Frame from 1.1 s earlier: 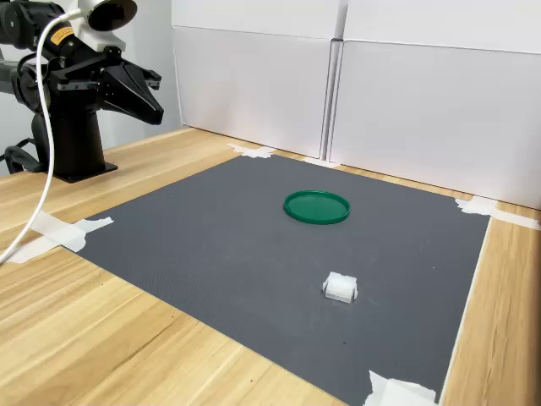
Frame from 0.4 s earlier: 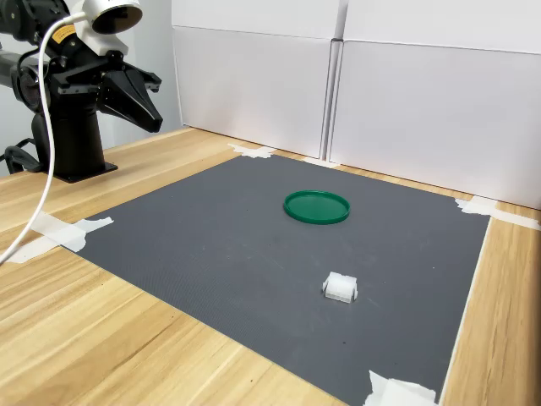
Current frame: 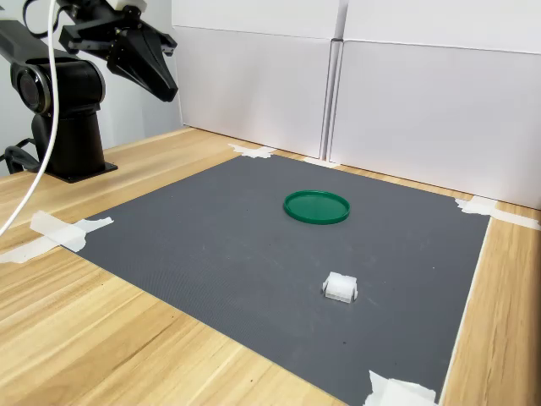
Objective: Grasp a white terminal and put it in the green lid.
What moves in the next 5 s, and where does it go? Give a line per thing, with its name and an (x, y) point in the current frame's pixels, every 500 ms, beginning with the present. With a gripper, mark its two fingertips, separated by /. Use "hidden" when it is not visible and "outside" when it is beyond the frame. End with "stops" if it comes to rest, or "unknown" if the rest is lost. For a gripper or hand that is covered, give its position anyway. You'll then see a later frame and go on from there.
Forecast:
gripper: (175, 98)/(175, 98) (209, 113)/(209, 113) (251, 121)/(251, 121) (241, 163)/(243, 165) (292, 140)/(299, 150) (308, 150)/(309, 174) (325, 195)/(333, 225) (343, 221)/(354, 256) (333, 245)/(342, 288) (333, 262)/(343, 307) (334, 273)/(340, 303)

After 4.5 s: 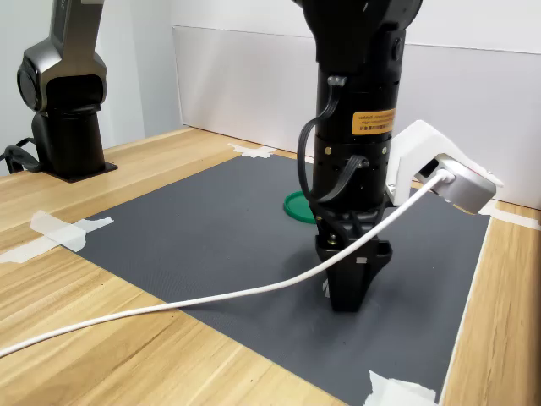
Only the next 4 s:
white terminal connector: (340, 288) (340, 288) (340, 288) hidden hidden (313, 190) (310, 202) stops
gripper: (333, 262)/(343, 307) (334, 273)/(340, 303) (337, 268)/(342, 287) (368, 144)/(381, 150) (300, 172)/(312, 179) (306, 189)/(318, 196) (306, 191)/(326, 204) (354, 121)/(365, 120) outside

